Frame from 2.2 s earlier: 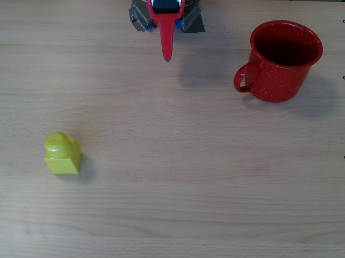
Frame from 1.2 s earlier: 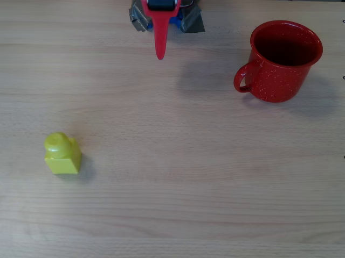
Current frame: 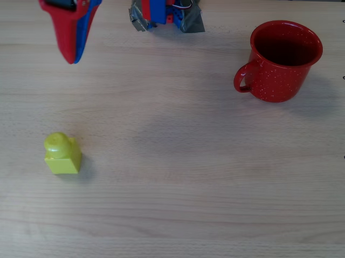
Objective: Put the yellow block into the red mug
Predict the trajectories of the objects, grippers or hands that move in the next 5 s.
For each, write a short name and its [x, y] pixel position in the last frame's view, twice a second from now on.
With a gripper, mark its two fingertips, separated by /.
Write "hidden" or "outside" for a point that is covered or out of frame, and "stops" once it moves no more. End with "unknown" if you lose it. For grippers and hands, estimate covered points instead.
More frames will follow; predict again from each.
yellow block: [63, 154] [63, 154] [63, 154] [63, 154] [63, 154] [63, 154] [65, 146] [67, 139] [88, 113] [122, 74] [175, 28]
red and blue gripper: [71, 63]/[75, 63] [48, 95]/[53, 94] [48, 120]/[52, 117] [45, 145]/[59, 109] [46, 162]/[61, 121] [49, 174]/[63, 131] [53, 165]/[67, 128] [58, 155]/[71, 124] [81, 130]/[93, 103] [116, 94]/[126, 68] [173, 47]/[175, 25]

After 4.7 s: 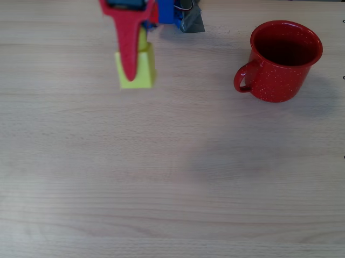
yellow block: [135, 59] [201, 8] hidden hidden [289, 8] [285, 26] [283, 37] [279, 62] [278, 67] stops
red and blue gripper: [130, 80]/[139, 55] [202, 25]/[198, 4] outside outside [300, 19]/[275, 4] [296, 38]/[271, 22] [296, 45]/[269, 29] [294, 45]/[269, 36] [257, 36]/[253, 36] [200, 43]/[197, 43] [176, 48]/[176, 48]

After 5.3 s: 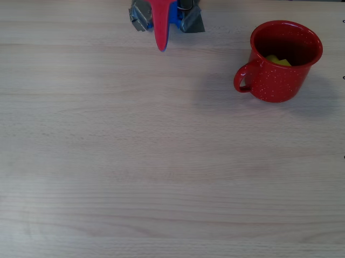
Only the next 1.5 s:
red and blue gripper: [162, 51]/[163, 51] [163, 53]/[165, 54] [165, 56]/[166, 56] [167, 58]/[167, 59]

